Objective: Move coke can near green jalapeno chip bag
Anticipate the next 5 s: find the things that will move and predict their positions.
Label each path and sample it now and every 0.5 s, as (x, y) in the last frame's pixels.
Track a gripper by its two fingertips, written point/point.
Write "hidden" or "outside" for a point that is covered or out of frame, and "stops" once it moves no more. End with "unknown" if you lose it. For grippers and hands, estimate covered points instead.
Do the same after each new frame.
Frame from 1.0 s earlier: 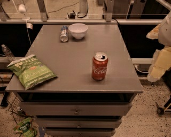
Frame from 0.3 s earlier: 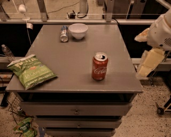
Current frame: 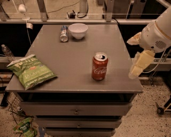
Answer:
red coke can: (100, 66) (100, 66) (100, 66) (100, 66) (100, 66) (99, 66) (96, 65) (93, 64) (87, 61) (75, 58) (65, 60)
robot gripper: (127, 42)/(131, 77) (113, 49)/(118, 79) (107, 51)/(113, 80) (103, 52)/(108, 79) (100, 54)/(104, 77) (97, 56)/(100, 73) (95, 57)/(96, 70) (92, 56)/(92, 68) (86, 53)/(87, 66) (73, 50)/(74, 63) (64, 52)/(64, 64)

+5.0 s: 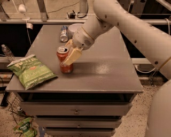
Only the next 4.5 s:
red coke can: (65, 60) (62, 60) (59, 60) (51, 58) (47, 57) (49, 59) (51, 60) (52, 60) (51, 61) (50, 61)
robot gripper: (64, 52)/(64, 64) (61, 52)/(62, 64) (58, 52)/(59, 65) (50, 50)/(51, 62) (46, 49)/(47, 62) (48, 51)/(49, 63) (50, 52)/(52, 65) (51, 53)/(52, 65) (51, 53)/(52, 66) (50, 54)/(51, 66)

